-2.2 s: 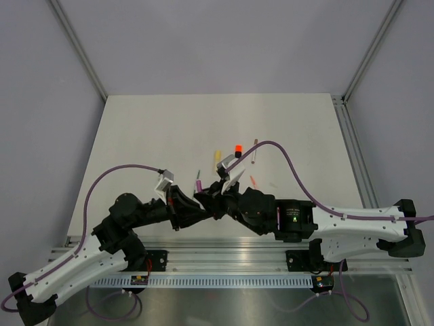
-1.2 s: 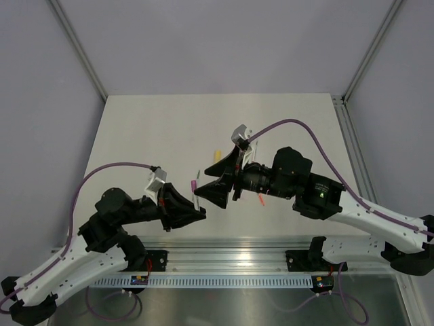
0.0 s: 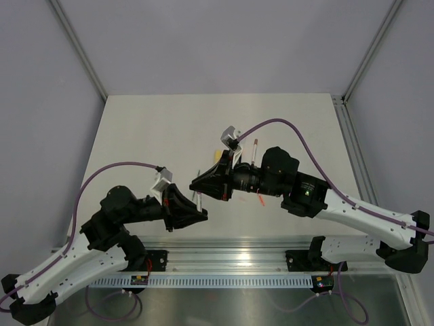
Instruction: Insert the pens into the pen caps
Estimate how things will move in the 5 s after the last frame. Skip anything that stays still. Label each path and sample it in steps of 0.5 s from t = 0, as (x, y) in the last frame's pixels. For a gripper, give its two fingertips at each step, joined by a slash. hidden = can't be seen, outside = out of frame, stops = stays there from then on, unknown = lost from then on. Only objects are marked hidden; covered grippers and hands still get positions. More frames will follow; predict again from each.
white marker with pink cap: (199, 200) (201, 199) (201, 200) (202, 203) (203, 205) (203, 207) (205, 208) (205, 211) (203, 214) stops
robot's left gripper: (208, 213)/(208, 215) (209, 210)/(209, 212) (209, 211)/(209, 213) (209, 214)/(210, 216) (209, 217)/(209, 219) (210, 218)/(210, 220) (210, 219)/(211, 221) (210, 221)/(210, 223) (206, 224)/(206, 227) (208, 222)/(208, 225) (210, 218)/(210, 221)
robot's right gripper: (191, 183)/(192, 182) (196, 179)/(196, 178) (194, 182)/(195, 180) (195, 185)/(196, 184) (197, 187)/(198, 186) (197, 190)/(198, 189) (198, 192)/(199, 191) (201, 195)/(201, 194) (201, 203)/(202, 201) (202, 203)/(202, 202) (200, 208)/(202, 205)

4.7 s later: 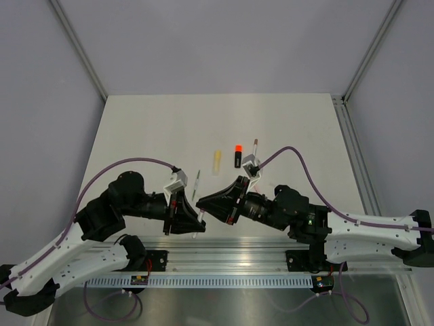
white marker with pink cap: (199, 219) (202, 211) (203, 205) (203, 201) (203, 197) (205, 197) (201, 191) (197, 189) stops
robot's left gripper: (206, 224)/(206, 226) (212, 214)/(211, 217) (212, 208)/(212, 218) (216, 204)/(215, 226) (219, 209)/(219, 217) (219, 212)/(219, 215) (217, 206)/(218, 208) (213, 203)/(214, 205) stops
robot's right gripper: (196, 204)/(197, 203) (197, 208)/(202, 203) (198, 199)/(198, 199) (200, 194)/(200, 194) (197, 189)/(197, 189) (201, 189)/(201, 189) (200, 202)/(210, 188) (197, 175)/(210, 161) (190, 170)/(197, 160) (189, 170)/(195, 162) (191, 172)/(194, 168)

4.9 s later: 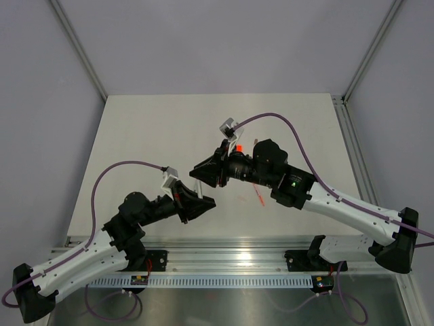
white marker with pink cap: (199, 187) (199, 192) (199, 196) (200, 197) (201, 201) (201, 210) (200, 219) (199, 218) (196, 210) (189, 211) (189, 209)
robot's left gripper: (215, 201)/(215, 203) (215, 203)/(216, 205) (216, 212)/(216, 214) (216, 212)/(216, 215) (215, 214)/(215, 217) (214, 224)/(214, 226) (210, 235)/(210, 237) (205, 236)/(205, 238) (203, 218)/(202, 220) (202, 224)/(201, 226) (203, 219)/(202, 221)
robot's right gripper: (190, 172)/(194, 167) (191, 175)/(192, 173) (191, 180)/(191, 179) (192, 181)/(193, 180) (194, 186)/(194, 184) (197, 196)/(197, 194) (197, 208)/(198, 207) (199, 209)/(200, 208) (199, 203)/(200, 202) (181, 208)/(182, 207) (183, 203)/(184, 202)

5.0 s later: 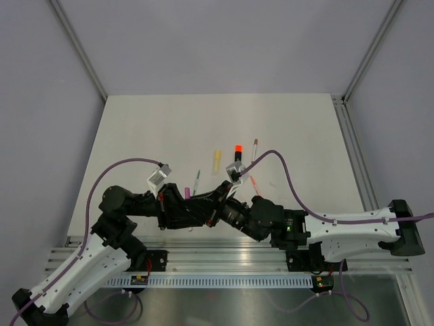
white marker with pink cap: (189, 209) (193, 200) (193, 198) (196, 195) (226, 176) (263, 160) (269, 152) (266, 153) (264, 153) stops
robot's left gripper: (203, 218)/(203, 220) (208, 205)/(208, 208) (208, 202)/(209, 204) (210, 202)/(211, 203) (204, 196)/(210, 212) (192, 198)/(204, 206) (190, 205)/(204, 211) (183, 203)/(200, 206) (180, 200)/(198, 202) (181, 193)/(199, 194) (186, 179)/(198, 179)
robot's right gripper: (183, 203)/(185, 201) (189, 199)/(195, 194) (193, 194)/(193, 194) (191, 191)/(191, 191) (217, 176)/(217, 176) (271, 154)/(271, 154) (270, 147)/(271, 148) (266, 149)/(270, 150) (266, 147)/(271, 149) (266, 155)/(270, 156) (263, 157)/(264, 158)

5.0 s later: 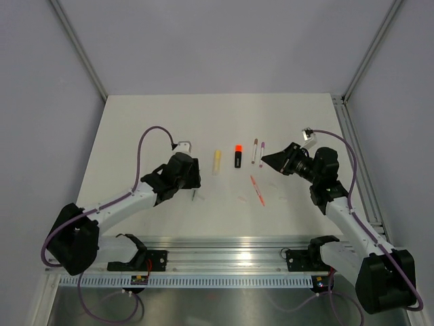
thin green pen: (196, 185) (196, 185) (195, 185) (193, 185) (187, 187) (190, 179) (198, 180) (203, 184) (205, 183) (191, 180) (165, 174)
robot's left gripper: (187, 178)/(199, 178) (189, 181)/(198, 181) (191, 184)/(198, 184) (192, 183)/(196, 183) (188, 185)/(189, 185) (186, 173)/(188, 173) (200, 180)/(201, 180) (203, 183)/(205, 184) (209, 188)/(209, 188) (197, 182)/(198, 182) (169, 176)/(170, 176)
robot's right gripper: (263, 158)/(264, 158) (262, 157)/(264, 158) (261, 158)/(263, 158) (258, 161)/(259, 161) (247, 164)/(248, 164) (220, 169)/(226, 167) (197, 172)/(207, 168) (198, 172)/(200, 172) (200, 172)/(201, 172) (206, 174)/(218, 167) (212, 200)/(218, 196)

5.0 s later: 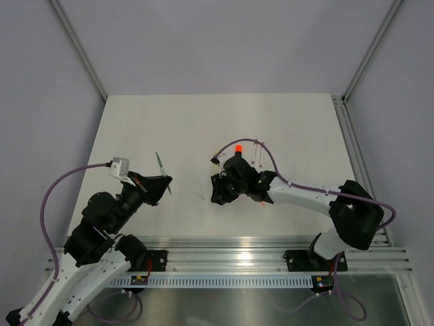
thin green pen: (163, 173) (157, 176) (154, 177) (152, 177) (156, 178) (179, 180) (194, 184) stops
small clear pen cap: (201, 197) hidden hidden hidden hidden hidden (207, 151) (202, 150) (199, 153) stops
robot's left gripper: (169, 176)/(170, 176) (161, 179)/(161, 180) (159, 180)/(159, 180) (157, 180)/(157, 180) (158, 180)/(158, 180) (181, 183)/(182, 183) (201, 188)/(201, 189) stops
robot's right gripper: (212, 200)/(218, 196) (201, 197)/(209, 191) (198, 200)/(204, 194) (200, 198)/(203, 195) (201, 196)/(201, 196) (208, 183)/(208, 183) (215, 156)/(215, 156) (200, 144)/(201, 143) (199, 149)/(199, 149) stops

